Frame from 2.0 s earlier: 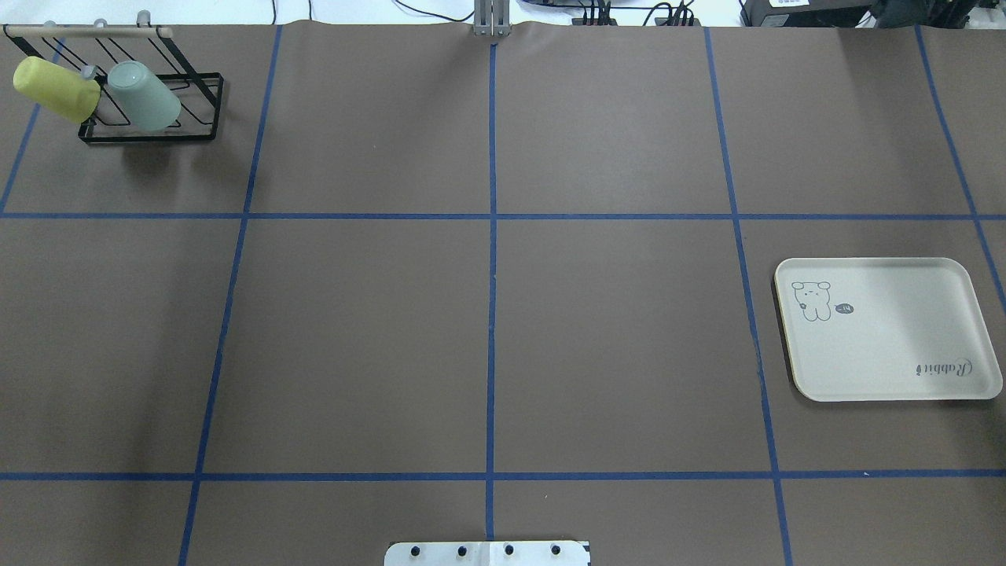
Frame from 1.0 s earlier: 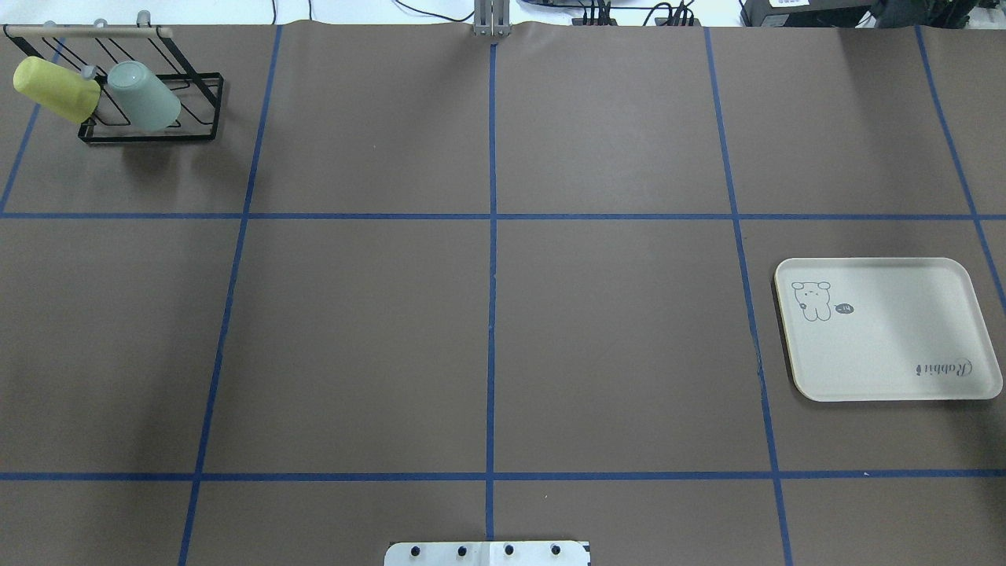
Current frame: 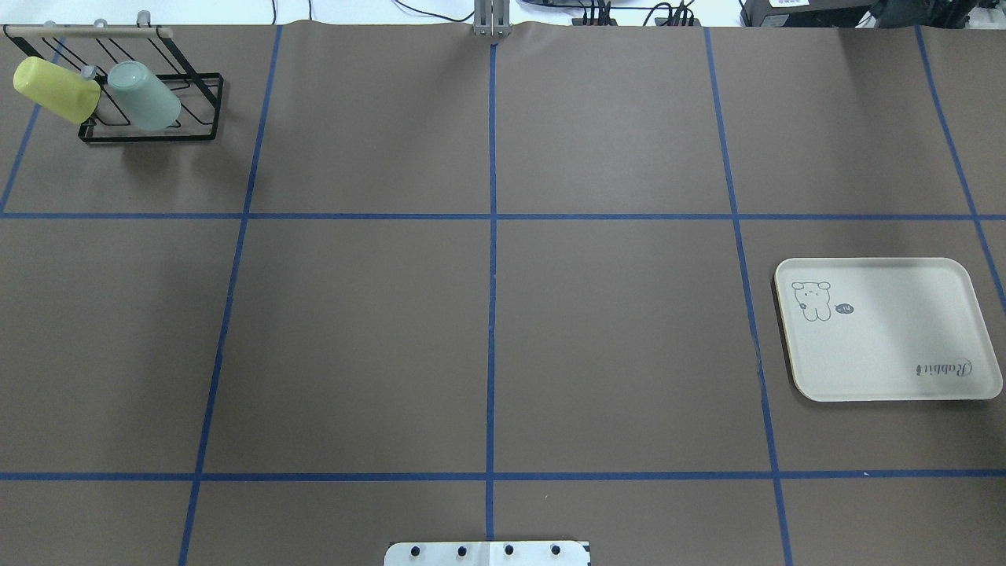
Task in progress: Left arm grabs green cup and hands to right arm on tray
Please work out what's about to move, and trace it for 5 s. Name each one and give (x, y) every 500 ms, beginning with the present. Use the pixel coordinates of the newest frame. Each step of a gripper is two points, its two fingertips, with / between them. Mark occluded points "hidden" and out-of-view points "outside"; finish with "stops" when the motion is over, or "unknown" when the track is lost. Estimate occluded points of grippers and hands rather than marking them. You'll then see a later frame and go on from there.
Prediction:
pale green cup: (143, 96) (143, 96) (143, 96) (143, 96) (143, 96) (143, 96) (143, 96) (145, 96) (149, 86) (133, 58) (114, 28)
robot's left gripper: outside outside/(42, 51) (68, 48)/(119, 65) (106, 61)/(158, 81) (112, 67)/(164, 89) (117, 70)/(168, 92) (117, 76)/(165, 96) (122, 79)/(162, 95) (128, 70)/(163, 86) (115, 41)/(153, 57) (82, 3)/(122, 21)

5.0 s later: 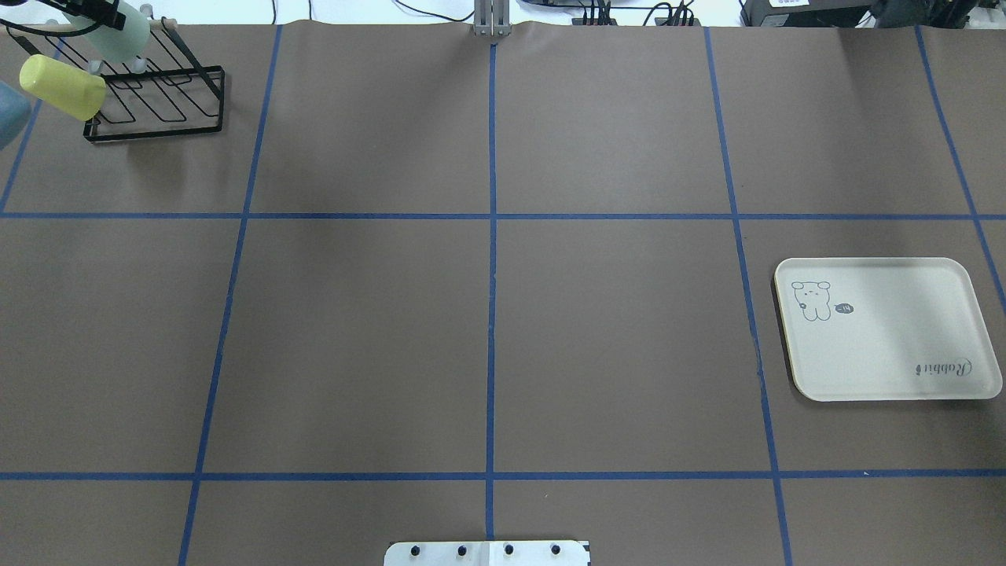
pale green cup: (113, 27) (131, 12) (189, 13) (281, 34) (360, 60) (402, 69) (437, 83) (457, 103) (469, 125) (474, 142) (478, 149)
robot's left gripper: (81, 2)/(121, 20) outside (160, 1)/outside (258, 22)/(296, 2) (338, 68)/(376, 37) (370, 76)/(403, 31) (410, 98)/(439, 42) (427, 115)/(457, 58) (442, 132)/(474, 74) (443, 156)/(476, 102) (446, 164)/(480, 110)
robot's right gripper: outside outside (958, 100)/outside (864, 52)/(910, 67) (789, 9)/(821, 43) outside/(735, 48) (705, 31)/(665, 96) (650, 77)/(588, 146) (617, 81)/(555, 154) (610, 76)/(550, 150) (600, 71)/(544, 146)

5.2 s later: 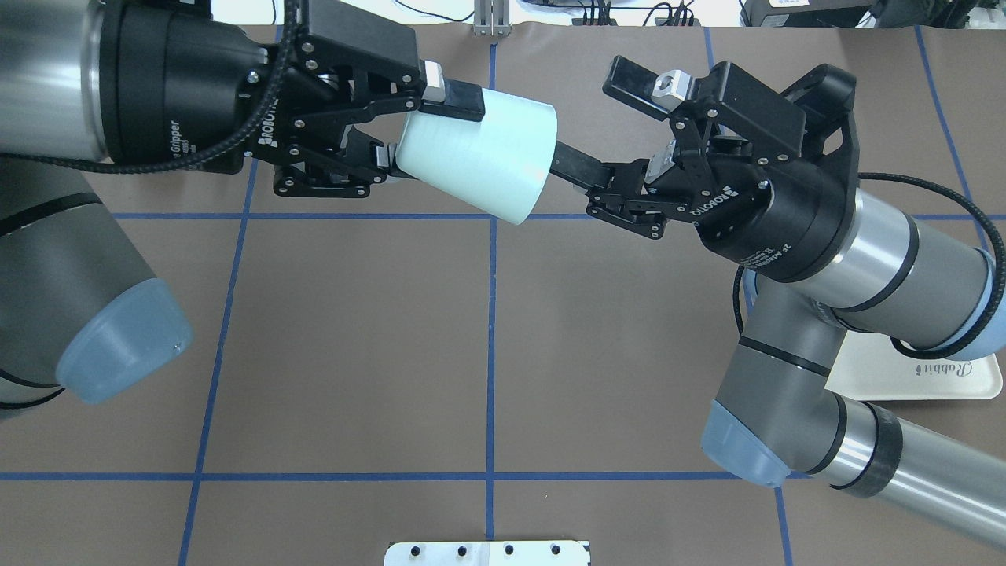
pale green cup: (479, 151) (485, 161) (487, 163) (487, 164) (487, 164) (487, 164) (487, 162) (491, 161) (511, 162) (562, 135) (644, 108)
robot's left gripper: (447, 165)/(481, 112) (452, 175)/(487, 123) (454, 176)/(489, 125) (455, 177)/(490, 125) (454, 176)/(490, 125) (455, 176)/(490, 124) (457, 175)/(492, 124) (451, 172)/(502, 95) (440, 150)/(490, 71) (425, 122)/(473, 42) (401, 127)/(447, 61)
robot's right gripper: (600, 69)/(544, 146) (588, 69)/(541, 137) (574, 77)/(534, 138) (566, 82)/(533, 135) (558, 91)/(532, 133) (543, 105)/(531, 128) (540, 108)/(531, 124) (537, 122)/(534, 127) (554, 124)/(551, 129) (605, 101)/(604, 104) (652, 53)/(652, 56)

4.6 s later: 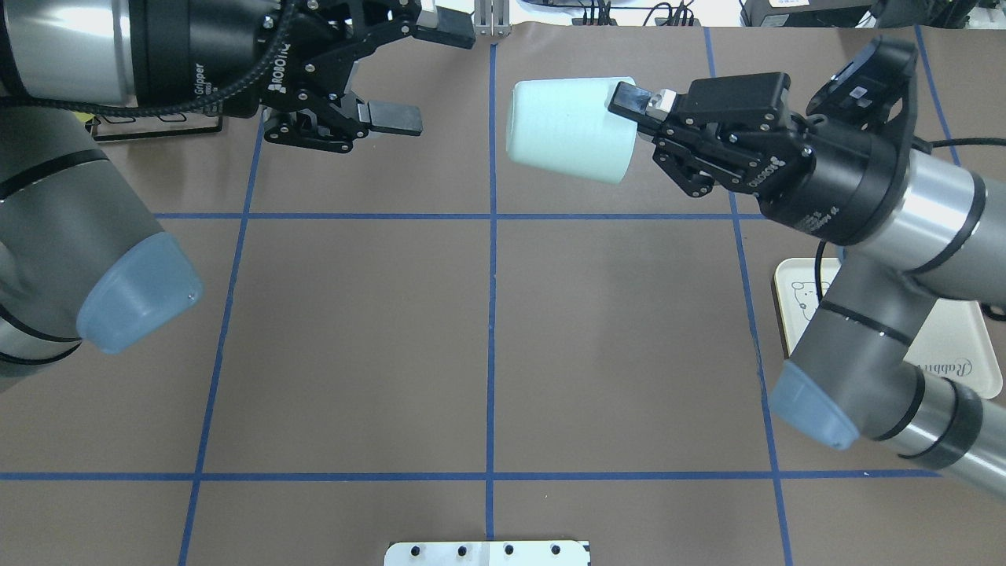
pale green cup: (572, 129) (662, 103) (745, 97) (813, 136) (880, 174) (935, 219) (948, 278) (938, 307) (915, 311) (910, 311) (905, 310)
robot's left gripper: (423, 120)/(471, 40) (388, 129)/(433, 69) (282, 126)/(332, 92) (96, 135)/(155, 136) outside outside outside stops
robot's right gripper: (609, 93)/(607, 96) (672, 47)/(673, 50) (756, 55)/(758, 57) (853, 115)/(855, 116) (897, 157)/(900, 158) (918, 196)/(921, 196) (927, 263)/(930, 263) (915, 298)/(918, 298) (893, 303)/(896, 303) (861, 288)/(900, 285) (920, 256)/(984, 246)

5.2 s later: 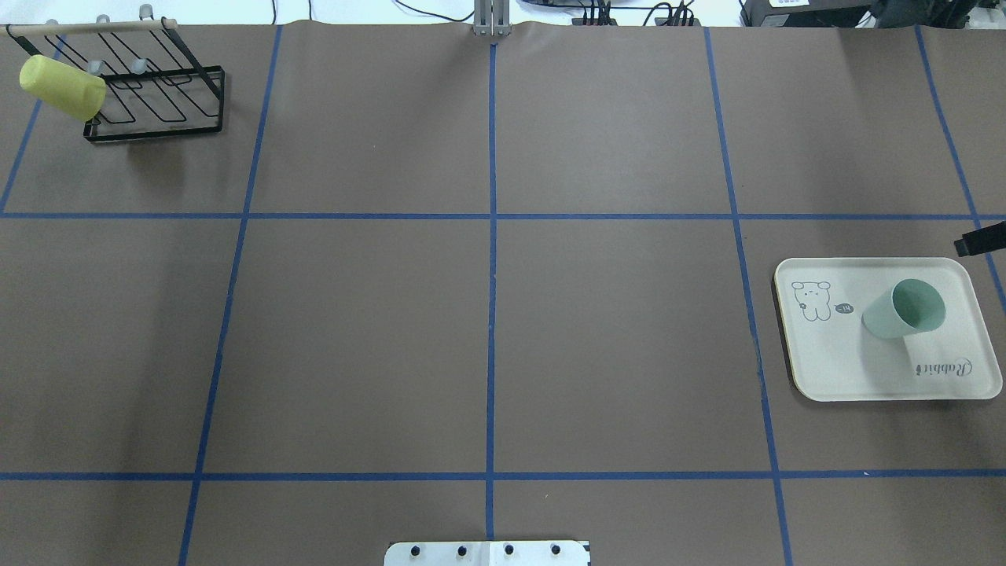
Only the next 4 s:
robot's right gripper: (961, 249)/outside outside outside stops

